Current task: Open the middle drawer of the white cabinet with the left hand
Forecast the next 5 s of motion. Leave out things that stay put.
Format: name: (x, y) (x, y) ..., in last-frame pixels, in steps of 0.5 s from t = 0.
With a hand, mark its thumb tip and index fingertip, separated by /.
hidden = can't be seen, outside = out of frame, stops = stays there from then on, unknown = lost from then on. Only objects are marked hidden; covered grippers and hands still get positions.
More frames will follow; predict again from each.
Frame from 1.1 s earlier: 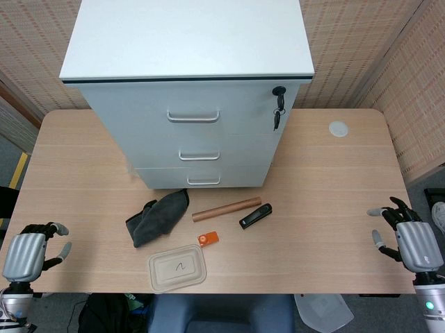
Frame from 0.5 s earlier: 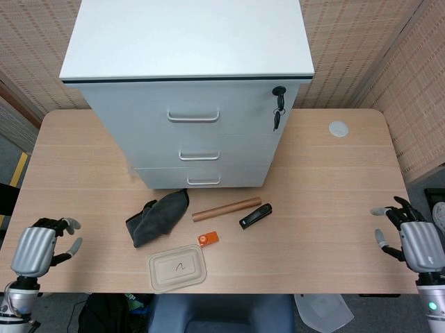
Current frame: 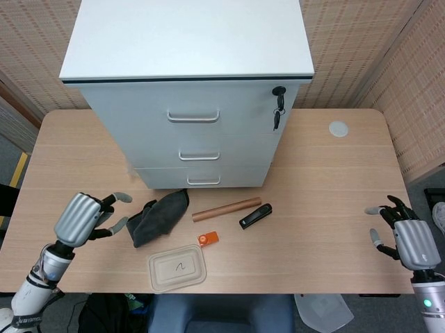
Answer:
white middle drawer: (199, 151) (199, 151) (199, 151) (199, 152) (199, 156) (198, 160) (198, 163) (198, 167) (198, 170) (197, 172) (197, 173)
left robot hand: (127, 218)/(131, 200) (156, 181)/(167, 163) (177, 167)/(189, 152) (183, 169)/(193, 156) (184, 177)/(193, 164) (179, 185)/(189, 173) (175, 192)/(186, 180) (172, 199)/(184, 188) (171, 206)/(182, 195) (168, 211)/(180, 200) (158, 215)/(169, 207)

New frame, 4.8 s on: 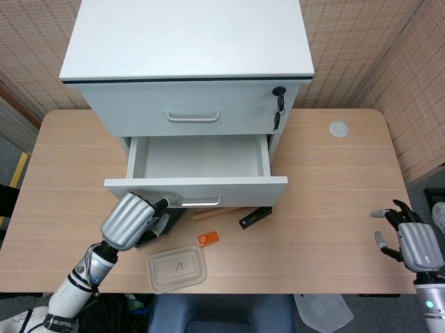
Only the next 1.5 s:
left robot hand: (167, 214)/(179, 203) (145, 217)/(153, 212) (102, 216)/(107, 215) (58, 214)/(63, 213)

